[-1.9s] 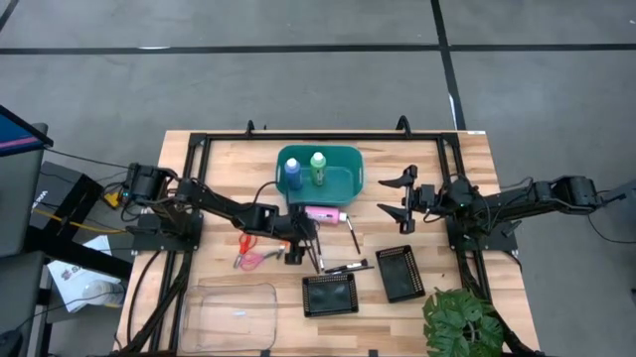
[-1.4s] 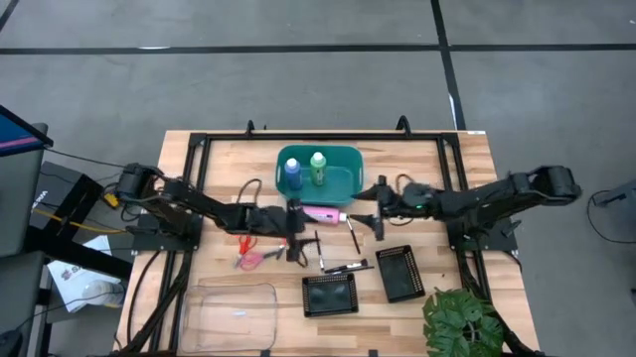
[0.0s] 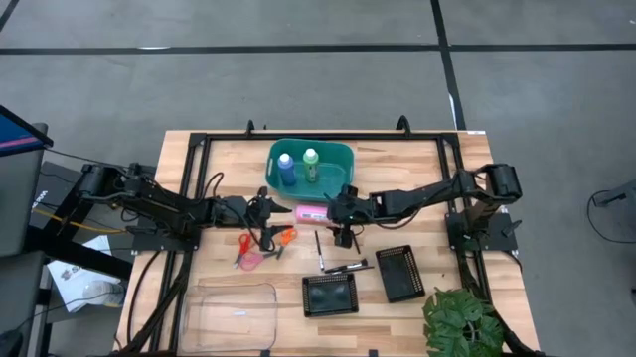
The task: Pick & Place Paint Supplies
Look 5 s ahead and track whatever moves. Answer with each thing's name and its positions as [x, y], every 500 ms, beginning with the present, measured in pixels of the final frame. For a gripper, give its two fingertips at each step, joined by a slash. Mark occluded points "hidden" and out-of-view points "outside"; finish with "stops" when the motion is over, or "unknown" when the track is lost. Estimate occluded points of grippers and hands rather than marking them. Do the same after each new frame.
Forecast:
pink paint bottle: [317, 215] [318, 214] [323, 215] [325, 218] [324, 221] [314, 211] [301, 194] [303, 186] [311, 183] stops
robot's left gripper: [292, 212]/[293, 226] [305, 216]/[307, 232] [315, 210]/[316, 226] [312, 211]/[313, 227] [313, 216]/[314, 226] [312, 214]/[313, 224] [296, 195]/[298, 205] [301, 184]/[303, 194] [309, 186]/[311, 195] stops
robot's right gripper: [326, 228]/[329, 210] [321, 244]/[320, 222] [340, 242]/[339, 220] [342, 245]/[341, 224] [342, 245]/[341, 224] [341, 247]/[339, 225] [342, 208]/[340, 186] [331, 188]/[329, 168] [326, 186]/[323, 166] [320, 183]/[318, 165] [318, 181]/[318, 174]

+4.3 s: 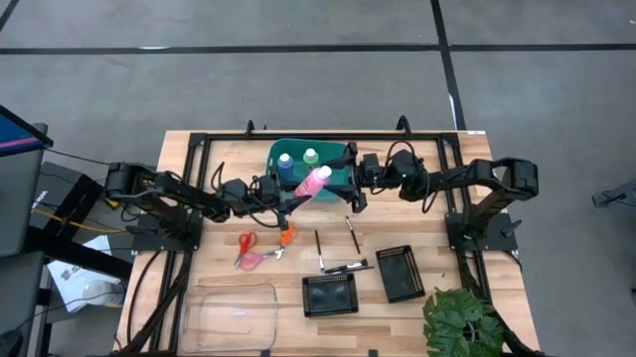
pink paint bottle: [312, 183] [312, 186] [312, 191] [316, 181] [325, 173] stops
robot's left gripper: [309, 185]/[311, 195] [309, 186]/[311, 196] [304, 185]/[306, 203] [287, 185]/[289, 203] [287, 188]/[288, 205] [287, 188]/[288, 205] [287, 188]/[288, 205] [287, 189]/[288, 206] stops
robot's right gripper: [323, 185]/[321, 165] [319, 180]/[318, 172] [318, 184]/[317, 176] [317, 173]/[317, 167] [323, 163]/[324, 157] [325, 167]/[327, 161] [320, 170]/[321, 165] [321, 175]/[324, 164] [320, 175]/[323, 161] [318, 174]/[321, 158] [342, 201]/[342, 181]

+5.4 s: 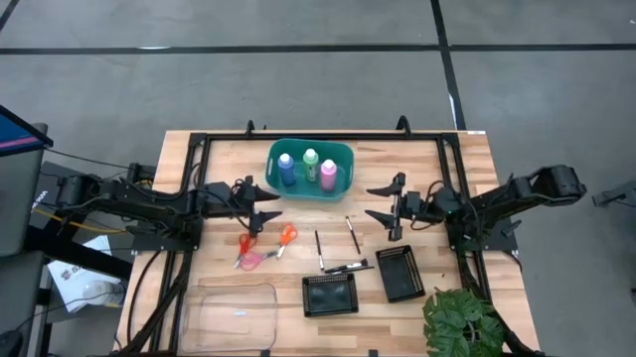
orange scissors: [285, 240] [285, 240] [285, 240] [285, 240] [285, 240] [282, 241] [279, 243] [277, 238] [277, 235] [293, 247] [311, 260]
robot's left gripper: [280, 199]/[282, 213] [281, 208]/[282, 222] [282, 214]/[284, 228] [278, 220]/[282, 230] [282, 222]/[285, 232] [283, 229]/[284, 231] [286, 232]/[286, 232] [285, 224]/[285, 224] [284, 220]/[284, 220] [304, 233]/[304, 233] [320, 249]/[320, 249]
robot's right gripper: [364, 209]/[366, 192] [362, 214]/[364, 196] [350, 217]/[352, 200] [350, 218]/[352, 200] [350, 220]/[352, 202] [350, 221]/[352, 203] [350, 221]/[352, 203] [351, 221]/[352, 203] [350, 221]/[352, 203] [350, 218]/[353, 201] [350, 215]/[353, 197]

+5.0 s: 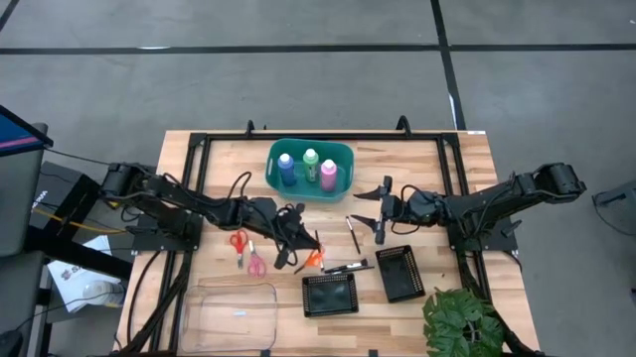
orange scissors: [311, 260] [319, 281] [325, 285] [326, 286] [329, 287] [336, 285] [344, 282] [344, 285] [340, 291] stops
robot's left gripper: [320, 249]/[320, 249] [332, 268]/[332, 268] [338, 274]/[338, 274] [339, 273]/[339, 273] [339, 275]/[339, 275] [339, 274]/[339, 274] [339, 272]/[337, 277] [339, 266]/[333, 280] [304, 239]/[300, 252] [281, 222]/[279, 235] [278, 215]/[277, 228]
robot's right gripper: [350, 215]/[353, 197] [351, 210]/[355, 192] [356, 205]/[361, 187] [356, 208]/[362, 190] [356, 209]/[362, 191] [356, 209]/[362, 191] [356, 209]/[362, 192] [357, 211]/[361, 194] [352, 224]/[356, 208] [343, 237]/[349, 224] [348, 234]/[356, 223]

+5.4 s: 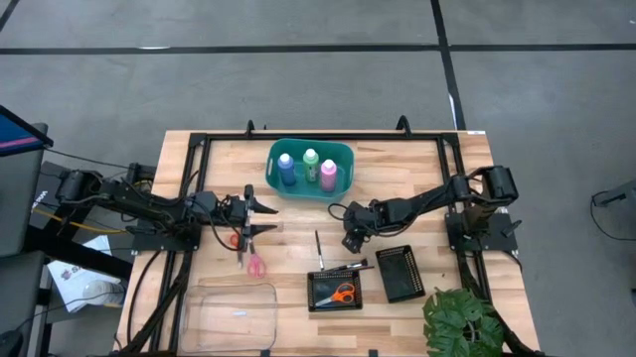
thin black paintbrush: [353, 235] hidden hidden hidden hidden hidden hidden hidden [334, 294] stops
robot's right gripper: [350, 235]/[357, 225] [354, 236]/[354, 235] [349, 240]/[349, 240] [340, 242]/[340, 242] [336, 259]/[336, 259] [330, 284]/[330, 284] [329, 289]/[329, 289] [329, 294]/[329, 285] [314, 268]/[317, 254] [313, 244]/[319, 233] [312, 246]/[318, 237]

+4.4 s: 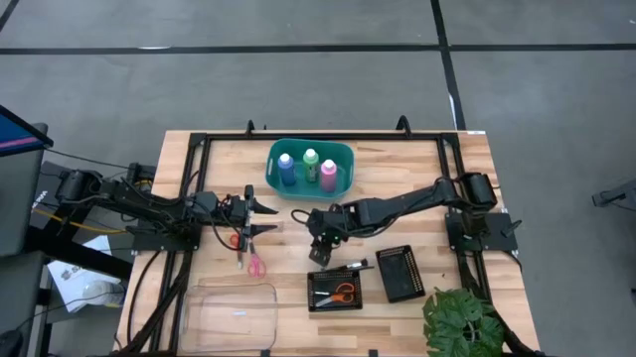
thin black paintbrush: [319, 251] [319, 251] hidden hidden hidden hidden hidden hidden hidden [334, 300] [332, 304]
robot's right gripper: [312, 245]/[317, 234] [316, 245]/[322, 235] [317, 249]/[320, 243] [321, 246]/[321, 246] [315, 246]/[315, 246] [323, 279]/[323, 279] [326, 291]/[326, 291] [326, 288]/[327, 276] [337, 259]/[338, 245] [342, 274]/[341, 260] [339, 271]/[338, 257]

